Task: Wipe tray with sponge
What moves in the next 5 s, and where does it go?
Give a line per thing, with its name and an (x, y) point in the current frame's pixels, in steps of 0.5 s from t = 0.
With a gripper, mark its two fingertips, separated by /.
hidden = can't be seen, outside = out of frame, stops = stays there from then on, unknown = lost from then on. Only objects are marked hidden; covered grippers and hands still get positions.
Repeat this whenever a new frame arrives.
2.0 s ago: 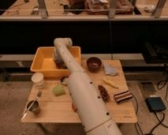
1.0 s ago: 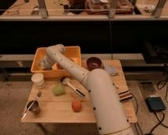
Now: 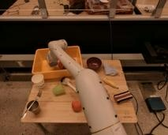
robot's right gripper: (53, 62)/(49, 63) (46, 62)/(42, 63) (47, 66)/(43, 68) (52, 68)/(48, 69) (53, 60)/(49, 61) (47, 60)/(43, 61) (48, 67)/(43, 68) (55, 64)/(51, 65) (52, 61)/(48, 62) (47, 65)/(43, 66) (56, 66)/(52, 67)

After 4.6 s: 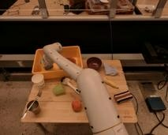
sponge: hidden hidden hidden hidden (50, 64) (53, 61) hidden (44, 65) hidden hidden hidden
robot's right gripper: (48, 65)/(44, 67) (56, 65)/(52, 66) (52, 62)/(48, 63) (49, 63)/(44, 64) (53, 68)/(49, 69) (56, 63)/(52, 64) (48, 63)/(44, 64) (47, 68)/(43, 69) (53, 69)/(49, 70) (54, 65)/(50, 66) (48, 65)/(44, 66)

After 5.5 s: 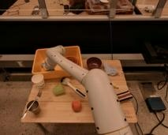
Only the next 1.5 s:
sponge: (45, 66) (51, 62) (47, 59) (40, 66)
robot's right gripper: (49, 69)/(45, 70) (55, 65)/(51, 67) (50, 63)/(46, 64) (44, 69)/(40, 70)

